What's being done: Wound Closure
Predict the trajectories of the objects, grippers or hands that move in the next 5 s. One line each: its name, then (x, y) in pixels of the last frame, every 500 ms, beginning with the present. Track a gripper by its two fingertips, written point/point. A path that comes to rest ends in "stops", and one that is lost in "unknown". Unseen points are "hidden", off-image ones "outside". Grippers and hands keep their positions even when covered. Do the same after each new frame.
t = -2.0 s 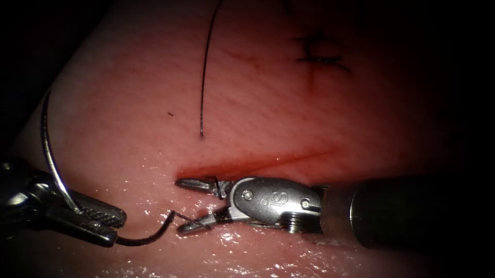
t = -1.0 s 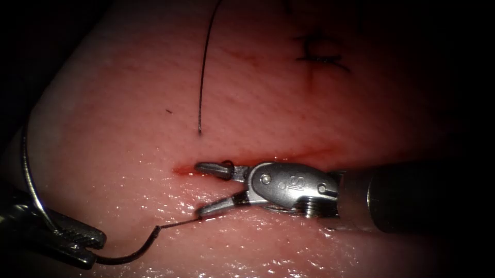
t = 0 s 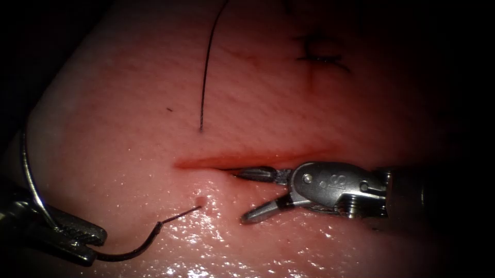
curved suture needle: (63, 229) (69, 214) (74, 198) (77, 189) hidden hidden (58, 73) (57, 116) (49, 147) (43, 145) (40, 141)
black suture thread: (202, 114) (200, 115) (199, 115) (194, 111) (185, 98) (190, 90) (201, 84) (199, 79) (190, 78) (185, 80) (179, 86)
left gripper: (104, 236)/(93, 259) (98, 214)/(88, 239) (92, 192)/(84, 220) (88, 178)/(81, 208) outside outside (60, 66)/(67, 86) (64, 109)/(70, 128) (58, 140)/(63, 158) (49, 138)/(53, 156) (43, 135)/(48, 152)
right gripper: (235, 173)/(241, 219) (249, 176)/(254, 223) (264, 180)/(266, 226) (265, 184)/(265, 231) (247, 190)/(246, 237) (238, 194)/(236, 240) (229, 197)/(225, 242) (214, 186)/(207, 231) (196, 175)/(187, 214) (185, 184)/(178, 207) (180, 198)/(178, 207)

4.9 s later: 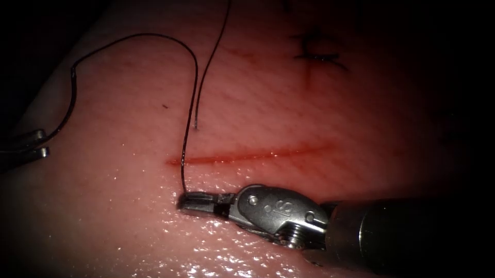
curved suture needle: (40, 141) (38, 141) (36, 141) (28, 134) hidden hidden hidden hidden (19, 91) (25, 96) (32, 100)
black suture thread: (183, 81) (167, 106) (152, 131) (135, 151) (108, 166) (105, 172) (106, 169) (111, 151) (120, 144) stops
left gripper: (44, 134)/(49, 151) (41, 136)/(46, 153) (38, 137)/(43, 154) (26, 132)/(30, 149) outside outside outside outside (9, 82)/(15, 97) (19, 89)/(24, 103) (28, 97)/(34, 110)
right gripper: (180, 198)/(178, 207) outside outside outside outside (219, 202)/(220, 253) (189, 189)/(189, 238) (182, 202)/(182, 219) outside outside outside

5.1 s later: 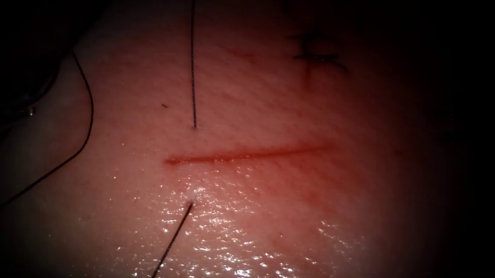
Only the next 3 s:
curved suture needle: (32, 100) (34, 94) (33, 97) (28, 103) (36, 105) (44, 106) (52, 106)
black suture thread: (120, 141) (120, 138) (120, 137) (120, 137) (120, 135) (123, 132) (127, 130)
left gripper: (29, 97)/(35, 111) (31, 91)/(36, 103) (30, 94)/(35, 108) (23, 102)/(28, 115) (34, 103)/(39, 117) (45, 103)/(50, 117) (57, 103)/(61, 117)
right gripper: outside (214, 275)/(223, 277) (220, 199)/(227, 254) (180, 188)/(185, 227) (171, 204)/(172, 212) outside outside

